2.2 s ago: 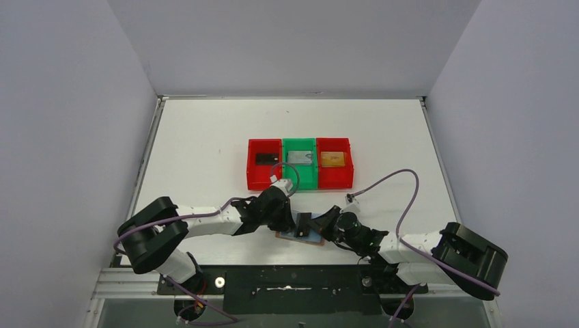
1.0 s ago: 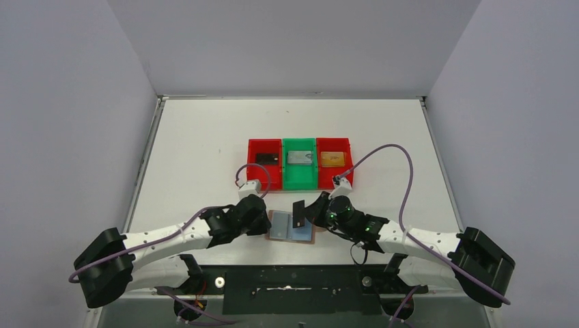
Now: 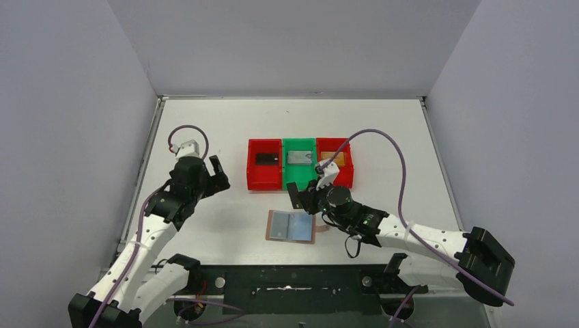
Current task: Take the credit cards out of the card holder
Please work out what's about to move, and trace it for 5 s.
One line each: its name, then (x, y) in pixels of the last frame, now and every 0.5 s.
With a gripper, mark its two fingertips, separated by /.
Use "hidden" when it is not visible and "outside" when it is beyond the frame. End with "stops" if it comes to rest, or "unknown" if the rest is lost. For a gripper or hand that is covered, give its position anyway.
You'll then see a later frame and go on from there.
black credit card: (294, 195) hidden hidden hidden hidden hidden hidden hidden (267, 159) stops
left gripper: (229, 187)/(215, 157) (219, 187)/(202, 158) (215, 187)/(194, 159) (211, 186)/(190, 159) (208, 186)/(185, 159) (206, 186)/(183, 159) (207, 186)/(184, 159) (209, 186)/(186, 159) (210, 186)/(188, 159) stops
right gripper: (298, 193)/(299, 198) (273, 179)/(275, 183) (263, 163)/(265, 167) (261, 154)/(264, 157) (261, 150)/(263, 153) (261, 150)/(263, 153) (260, 148)/(261, 156) (254, 139)/(254, 166) (274, 138)/(275, 167) (271, 202)/(268, 227) (268, 207)/(265, 231)

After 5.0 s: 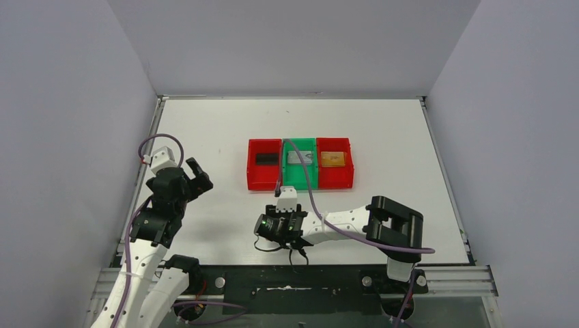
left gripper: (213, 187)/(192, 159) (214, 187)/(194, 159) (231, 194)/(210, 168) (265, 210)/(244, 186) (283, 222)/(269, 195) (289, 222)/(274, 196) (288, 223)/(273, 200) (296, 227)/(282, 203) (306, 232)/(294, 206) (308, 230)/(294, 202) (271, 220)/(254, 197)
right gripper: (268, 207)/(265, 231) (270, 207)/(266, 230) (280, 213)/(275, 228) (287, 217)/(284, 226) (288, 220)/(287, 227) (290, 221)/(288, 227) (290, 220)/(289, 226) (299, 216)/(303, 227) (309, 211)/(322, 228) (312, 209)/(327, 228) (301, 214)/(319, 231)

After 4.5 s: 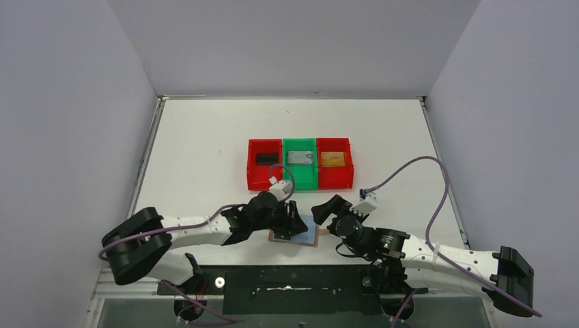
left gripper: (308, 230)/(294, 202) (269, 219)/(251, 197) (270, 220)/(250, 198) (275, 224)/(258, 199) (276, 222)/(259, 197) (275, 220)/(259, 195) (276, 222)/(262, 198) (276, 225)/(265, 199) (274, 226)/(266, 204) (271, 227)/(267, 215) (271, 227)/(268, 219)
right gripper: (312, 209)/(327, 228) (300, 214)/(319, 231) (284, 220)/(301, 234) (286, 224)/(300, 234) (283, 221)/(296, 231) (280, 217)/(292, 226) (283, 223)/(291, 229) stops

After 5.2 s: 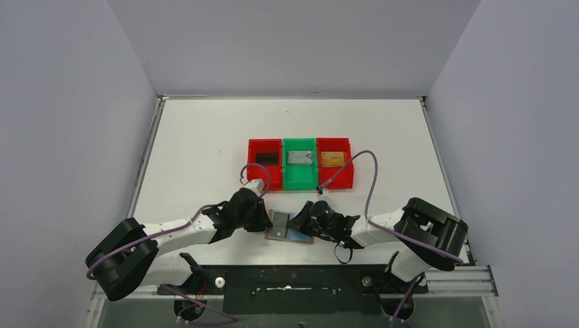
black credit card: (280, 225) (279, 226) (280, 227) (282, 226) (286, 226) (289, 226) stops
left gripper: (271, 227)/(269, 219) (278, 222)/(276, 214) (278, 225)/(278, 218) (276, 226)/(277, 218) (275, 228)/(278, 221) (275, 229)/(279, 224) (277, 231)/(280, 225) (285, 233)/(288, 227) (281, 234)/(285, 227) (283, 229)/(287, 223) (282, 229)/(286, 222)
right gripper: (288, 223)/(289, 227) (288, 224)/(289, 228) (289, 224)/(291, 228) (287, 223)/(289, 227) (292, 222)/(293, 226) (297, 222)/(298, 226) (303, 224)/(304, 227) stops

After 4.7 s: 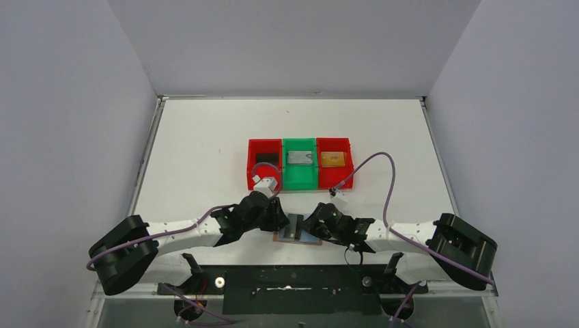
black credit card: (293, 227) (294, 226) (298, 226) (299, 226) (300, 226) (300, 226) (300, 226) (300, 225) (303, 223) (307, 220) (309, 215)
left gripper: (285, 227)/(289, 220) (281, 230)/(284, 224) (278, 230)/(282, 224) (291, 225)/(296, 218) (291, 231)/(295, 225) (289, 232)/(294, 226) (289, 232)/(293, 226) (289, 232)/(293, 226) (287, 233)/(292, 226) (285, 232)/(290, 225) (277, 224)/(278, 211)
right gripper: (301, 223)/(302, 227) (302, 222)/(303, 226) (305, 222)/(306, 226) (307, 222)/(308, 226) (307, 222)/(308, 226) (306, 223)/(307, 226) (305, 222)/(306, 226) (305, 221)/(306, 225) (309, 220)/(309, 224) (312, 218)/(313, 221) (313, 214)/(314, 218)

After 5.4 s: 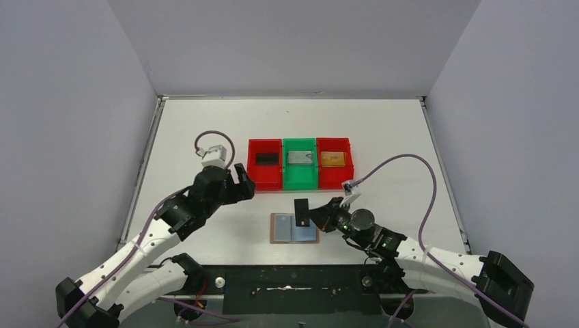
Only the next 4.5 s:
black credit card: (302, 212) (293, 202) (293, 190) hidden hidden hidden hidden hidden hidden hidden
left gripper: (253, 192)/(241, 165) (230, 188)/(216, 158) (216, 186)/(197, 156) (217, 186)/(198, 157) (215, 186)/(196, 156) stops
right gripper: (307, 211)/(308, 215) (298, 201)/(299, 205) (292, 188)/(294, 193) (266, 177)/(269, 182) (261, 162)/(263, 165) (261, 155)/(263, 159) (261, 152)/(263, 155) (261, 150)/(263, 154) (261, 148)/(263, 155) (264, 144)/(260, 161)

